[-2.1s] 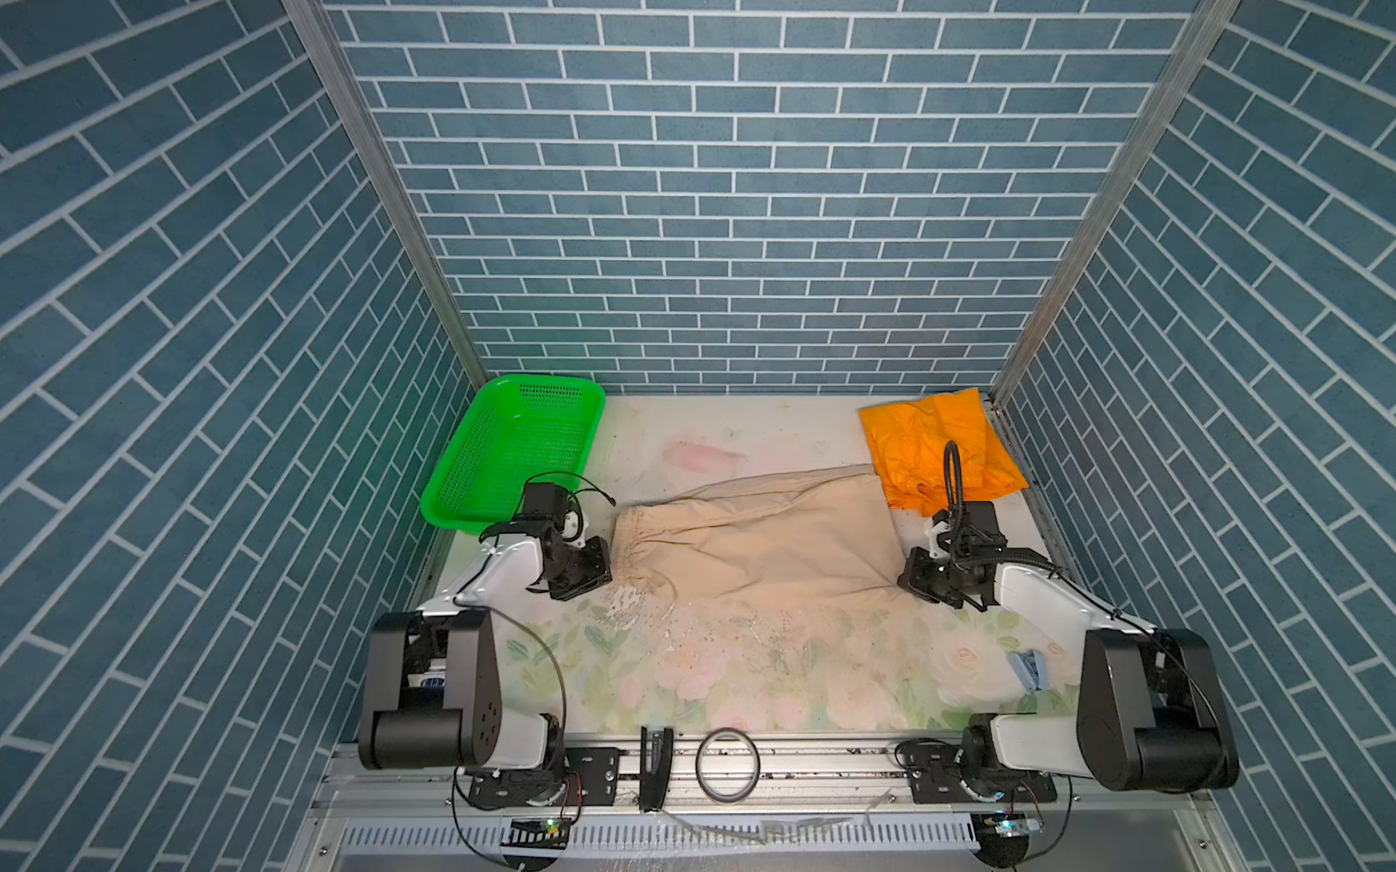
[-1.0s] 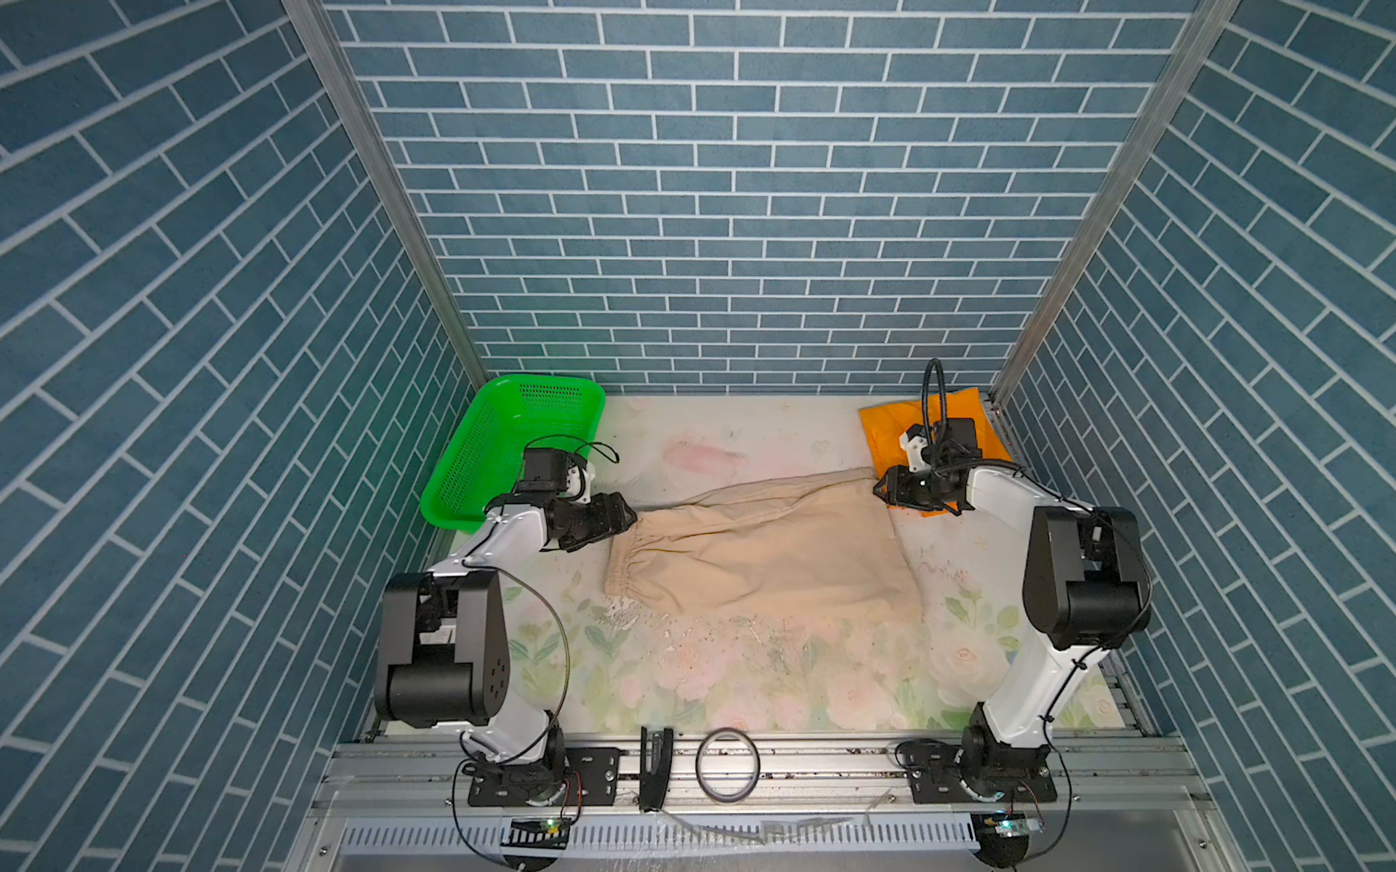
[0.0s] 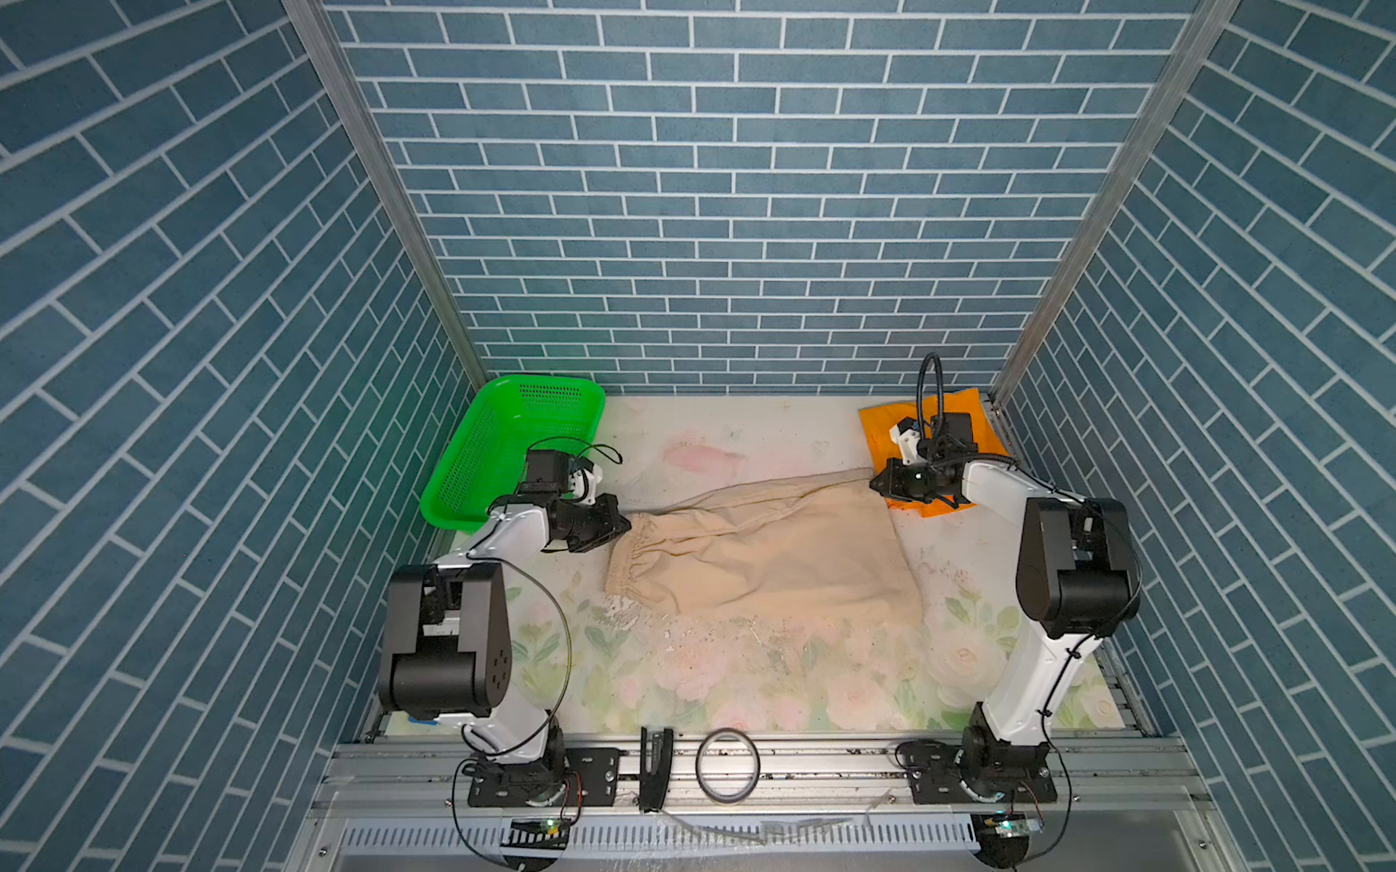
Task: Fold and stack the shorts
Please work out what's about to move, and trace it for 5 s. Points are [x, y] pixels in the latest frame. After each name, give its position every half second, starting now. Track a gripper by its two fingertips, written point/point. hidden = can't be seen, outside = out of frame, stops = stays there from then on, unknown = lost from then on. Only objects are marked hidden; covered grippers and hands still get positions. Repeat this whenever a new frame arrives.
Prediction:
robot's left gripper: [629, 526]/[630, 525] [611, 522]/[631, 514] [624, 522]/[635, 517] [622, 517]/[623, 516] [613, 521]/[623, 517] [605, 485]/[652, 475] [645, 524]/[689, 520] [652, 520]/[694, 515] [641, 544]/[685, 537] [528, 495]/[587, 479] [501, 557]/[559, 532]
robot's right gripper: [872, 484]/[872, 484] [873, 478]/[889, 481] [865, 485]/[874, 487] [877, 470]/[878, 471] [877, 469]/[884, 470] [885, 473]/[910, 478] [877, 594]/[903, 604] [889, 613]/[919, 626] [879, 565]/[912, 567] [715, 574]/[736, 545] [630, 617]/[641, 579]

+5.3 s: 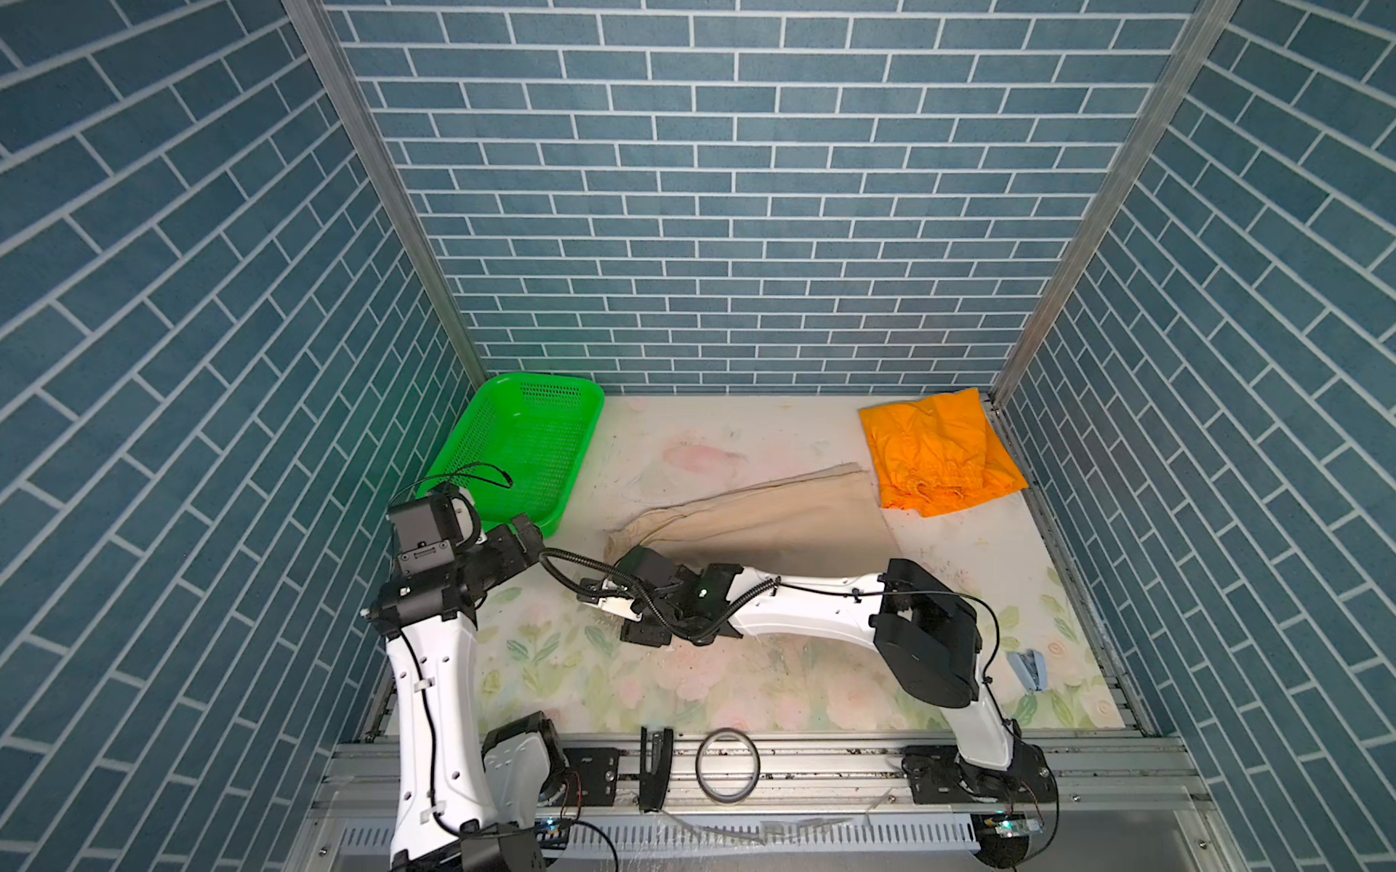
beige shorts: [768, 545] [768, 545] [768, 545] [769, 544] [770, 543] [770, 543] [770, 543] [754, 545] [743, 548] [738, 555] [734, 563]
robot's left gripper: [484, 565]/[540, 533] [483, 570]/[536, 536] [490, 572]/[541, 537] [514, 578]/[557, 540] [563, 582]/[592, 542] [597, 577]/[624, 540] [621, 574]/[632, 561] [619, 537]/[622, 536] [608, 513]/[611, 512] [605, 508]/[608, 507] [606, 493]/[609, 493]
robot's right gripper: [624, 628]/[632, 587] [627, 625]/[630, 585] [625, 603]/[625, 602] [632, 597]/[633, 595] [632, 597]/[633, 594] [632, 596]/[633, 593] [629, 591]/[630, 589] [668, 559]/[682, 540] [741, 570]/[741, 569] [690, 622]/[690, 621] [711, 532]/[711, 532]

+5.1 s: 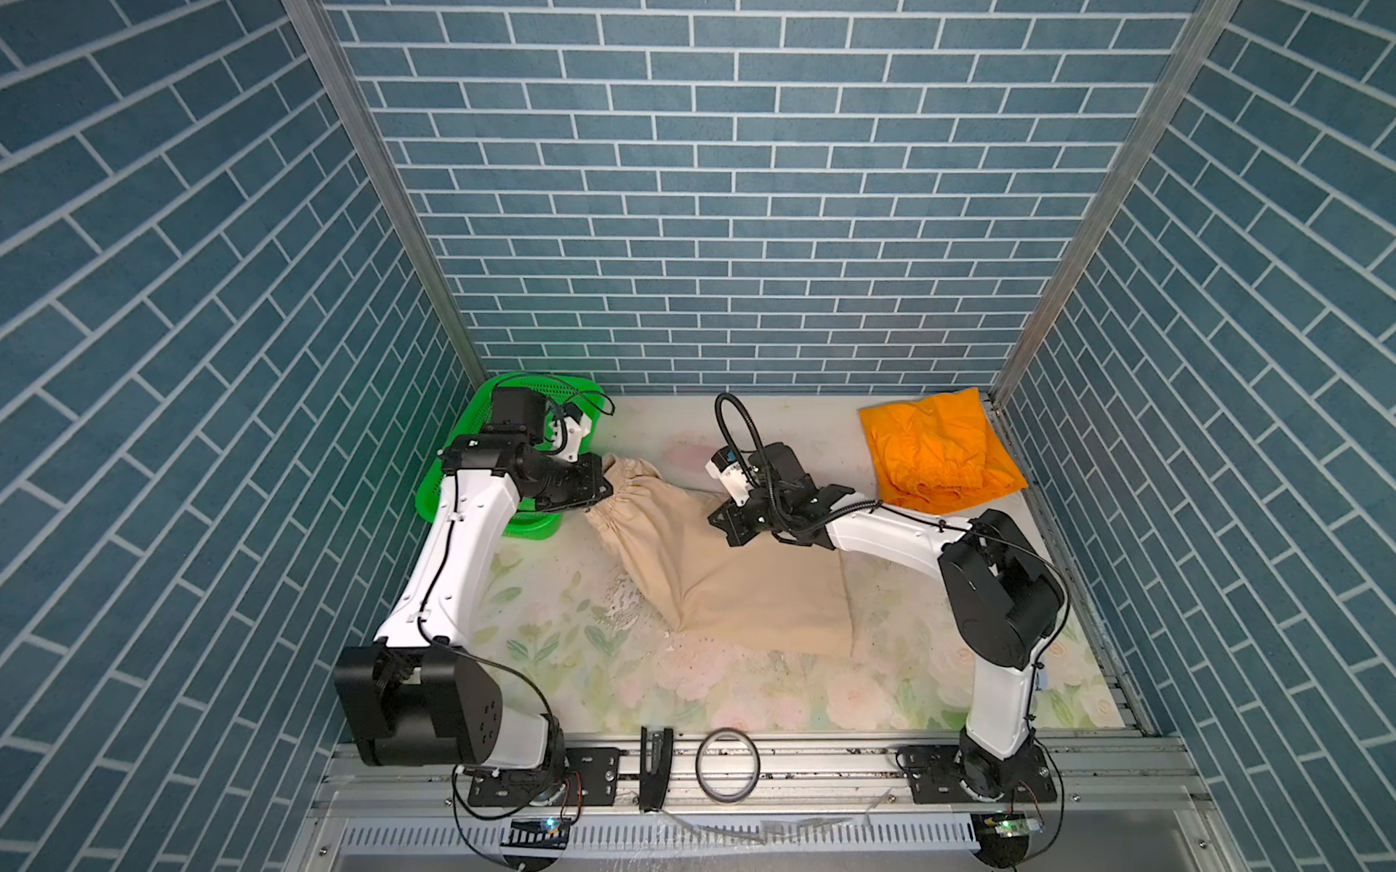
beige shorts: [733, 565] [733, 565] [731, 565] [728, 563] [726, 562] [729, 562] [737, 565] [751, 570] [755, 578] stops
robot's left gripper: [608, 492]/[612, 492] [621, 491]/[624, 490] [619, 487]/[622, 487] [617, 483]/[621, 482] [614, 484]/[618, 484] [625, 479]/[629, 479] [647, 473]/[651, 473] [692, 477]/[696, 478] [752, 508]/[756, 509] [792, 526]/[795, 527] [804, 546]/[825, 553]
robot's right gripper: [709, 521]/[709, 521] [689, 518]/[690, 518] [715, 537]/[715, 537] [689, 626]/[690, 626] [679, 625]/[680, 624] [776, 601]/[777, 600] [816, 632]/[817, 632] [823, 636]/[823, 636] [820, 636]/[820, 636] [814, 634]/[815, 634] [819, 631]/[825, 630]

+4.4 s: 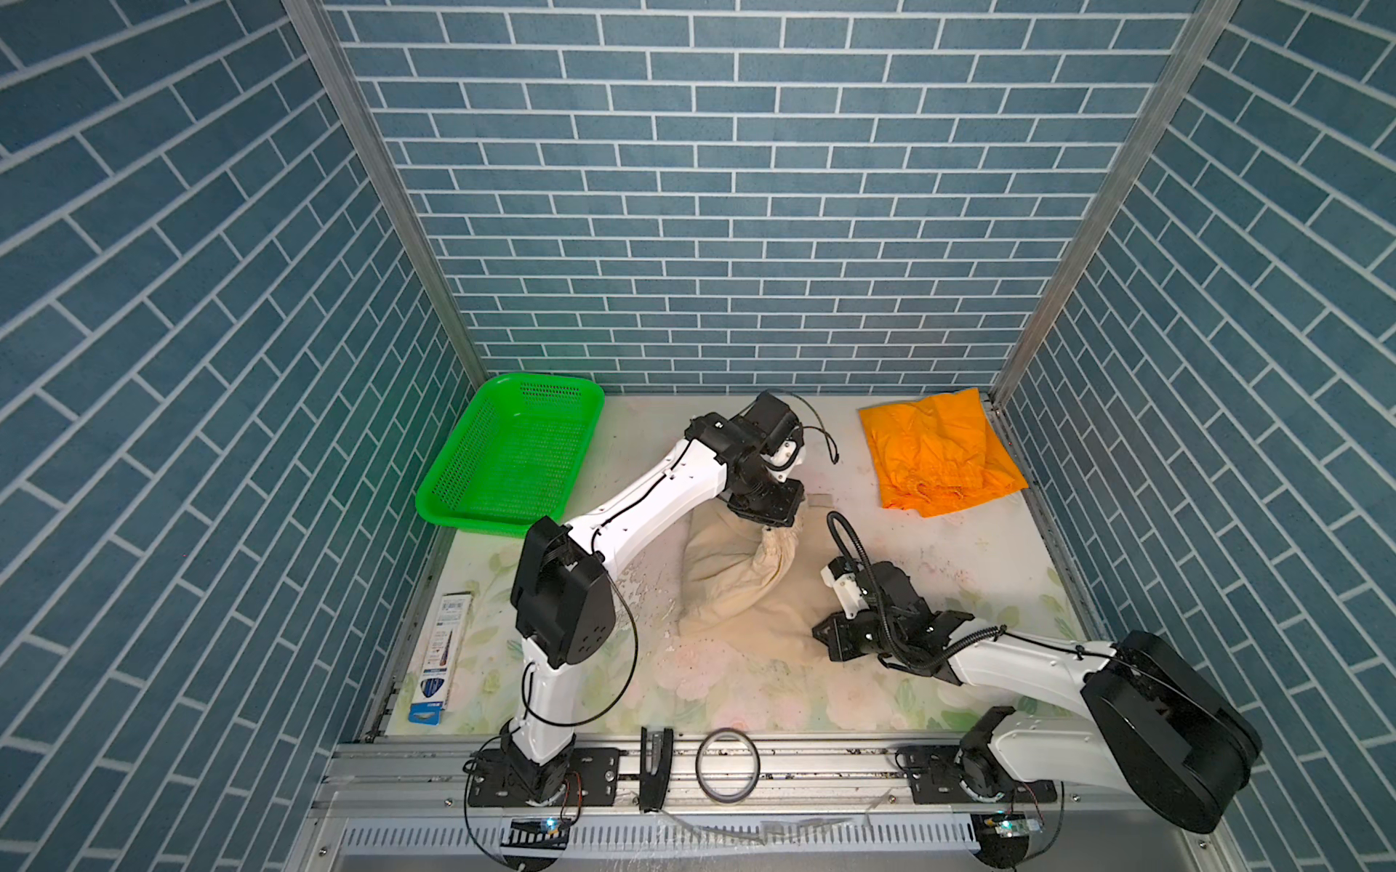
beige shorts: [759, 578] [763, 580] [766, 580] [767, 579] [768, 578] [768, 578] [769, 578] [775, 578] [769, 558] stops
robot's left gripper: [788, 523]/[791, 524] [805, 545]/[818, 550] [762, 493]/[803, 507] [686, 553]/[723, 557] [674, 583]/[714, 582] [669, 610]/[708, 605] [689, 613]/[711, 607] [708, 606]/[709, 605] [701, 517]/[702, 517] [688, 487]/[717, 491] [648, 509]/[697, 511]
robot's right gripper: [814, 634]/[815, 634] [814, 633]/[817, 633] [839, 604]/[856, 601] [814, 602]/[821, 600] [809, 593]/[827, 588] [755, 522]/[778, 504] [765, 514]/[785, 497] [788, 522]/[809, 514] [818, 554]/[842, 553] [840, 534]/[874, 532] [921, 434]/[959, 439]

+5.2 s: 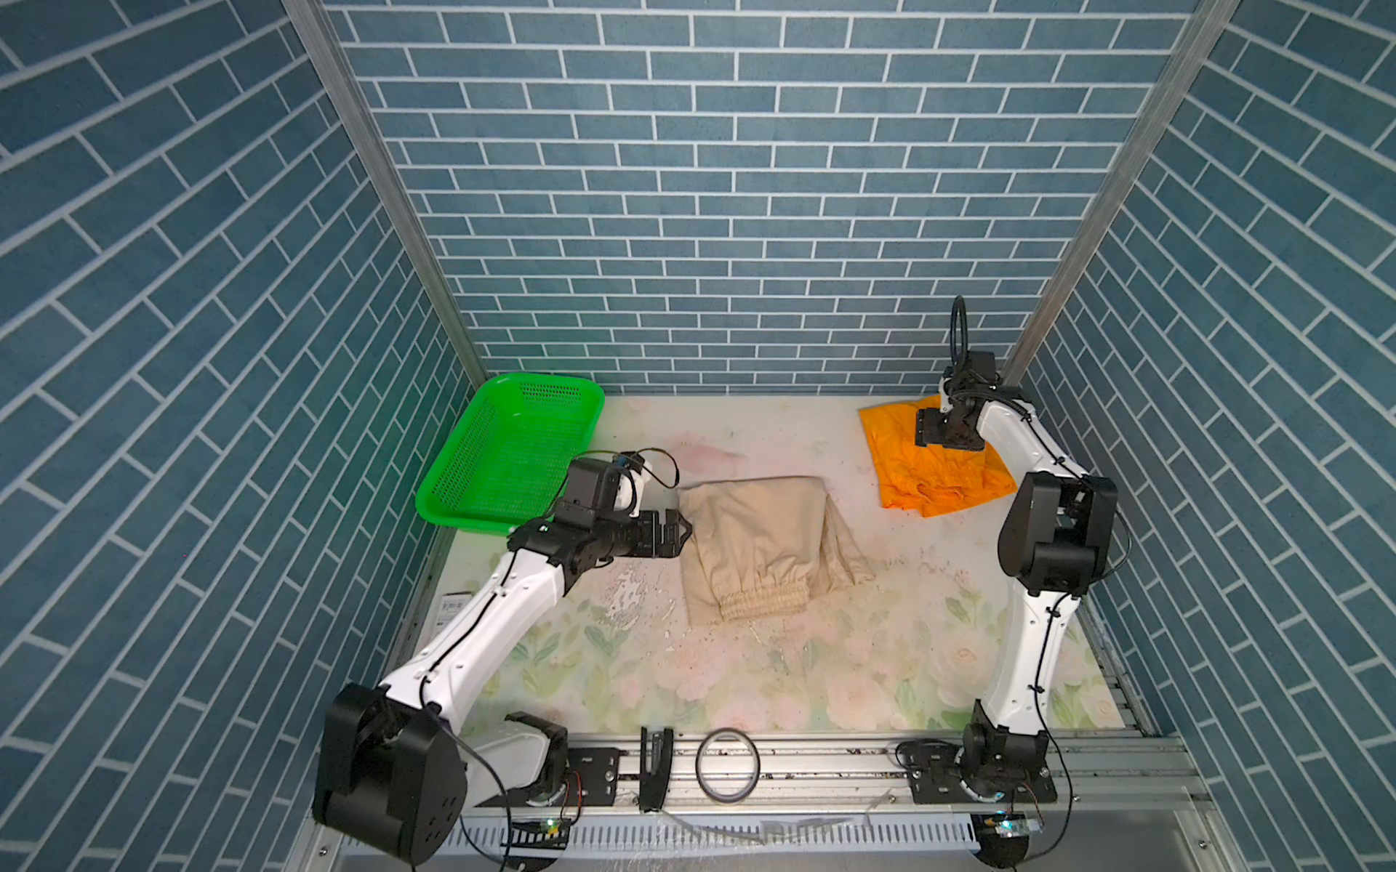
beige shorts: [766, 549] [766, 549] [766, 549] [766, 549] [766, 549] [766, 549] [766, 549] [766, 553] [768, 561] [813, 536] [891, 526]
folded orange shorts: [940, 451] [938, 459] [948, 514] [955, 547] stops
robot's left gripper: [641, 529]/[690, 529] [638, 541]/[687, 541] [640, 542]/[689, 541] [636, 553]/[685, 548] [648, 573]/[693, 564] [660, 569]/[701, 561] [672, 551]/[711, 544] [691, 559]/[710, 554] [710, 568]/[711, 567] [754, 536]/[755, 536] [832, 529]/[833, 529]
robot's right gripper: [917, 436]/[953, 439] [904, 465]/[936, 467] [913, 532]/[948, 537] [899, 500]/[939, 505] [804, 527]/[840, 521] [813, 528]/[847, 524] [810, 529]/[841, 527] [795, 547]/[812, 548] [799, 552]/[801, 552] [842, 527]/[844, 528] [936, 509]/[938, 510]

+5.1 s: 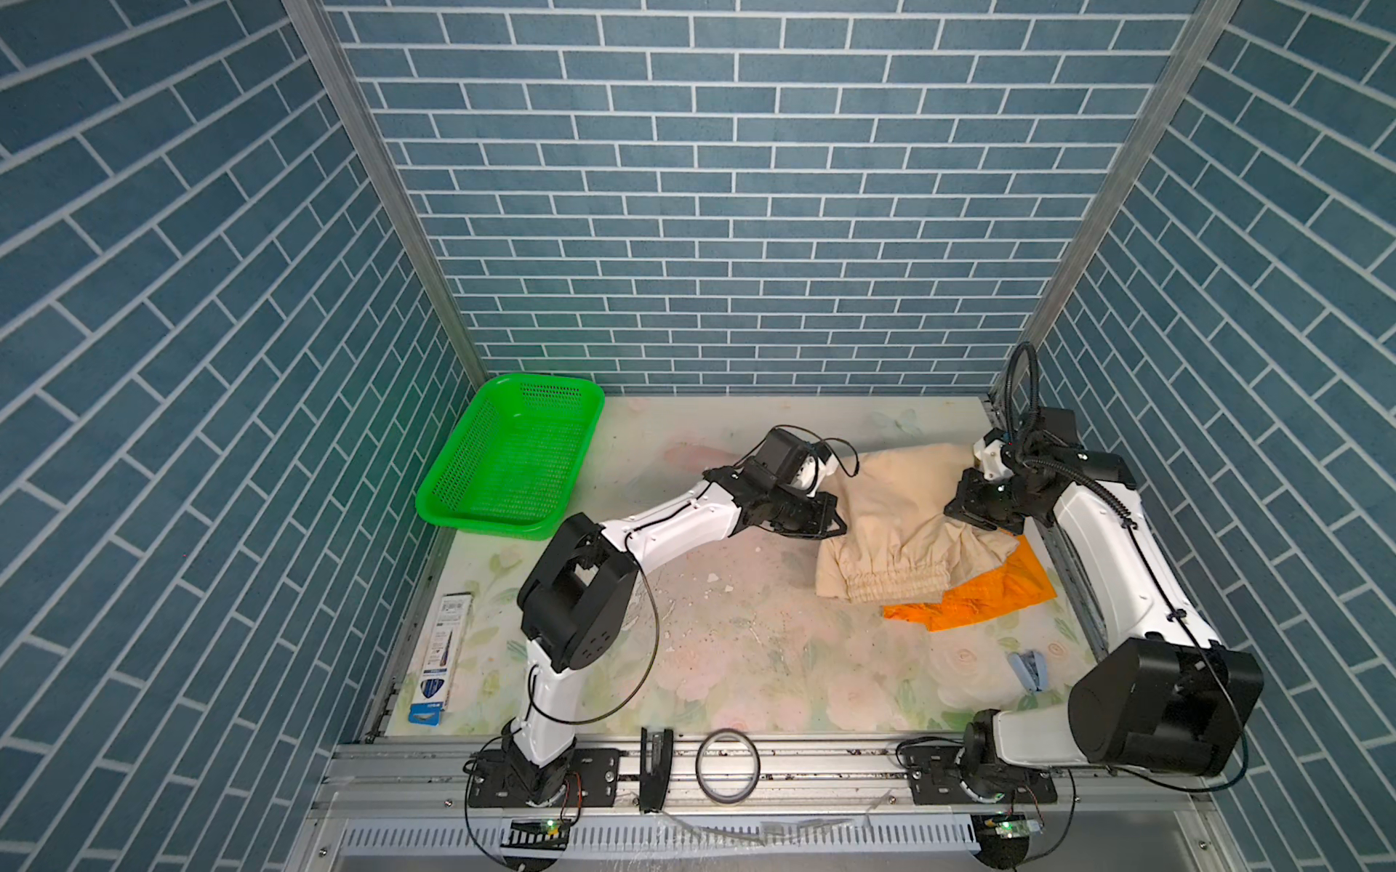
beige shorts: [907, 525] [926, 532] [945, 539] [960, 545] [960, 545] [956, 546] [952, 547] [946, 524] [932, 465] [927, 446] [925, 440]
folded orange shorts: [955, 552] [955, 552] [955, 552] [955, 552] [955, 552] [955, 552] [955, 552] [951, 529] [938, 471] [933, 451] [931, 445]
robot's left gripper: [844, 529]/[845, 529] [900, 542]/[901, 542] [910, 540]/[911, 540] [890, 550]/[911, 555] [836, 517]/[883, 530] [760, 534]/[799, 543] [725, 556]/[734, 558] [708, 561]/[717, 562] [679, 554]/[689, 555] [614, 535]/[630, 533] [498, 540]/[559, 525]
robot's right gripper: [949, 511]/[950, 512] [984, 519]/[985, 520] [1004, 512]/[1006, 513] [988, 531]/[1006, 540] [1012, 513]/[1042, 527] [981, 594]/[983, 595] [954, 627]/[955, 627] [947, 614]/[948, 614] [937, 534]/[937, 534] [935, 509]/[940, 511] [942, 531]/[983, 543]

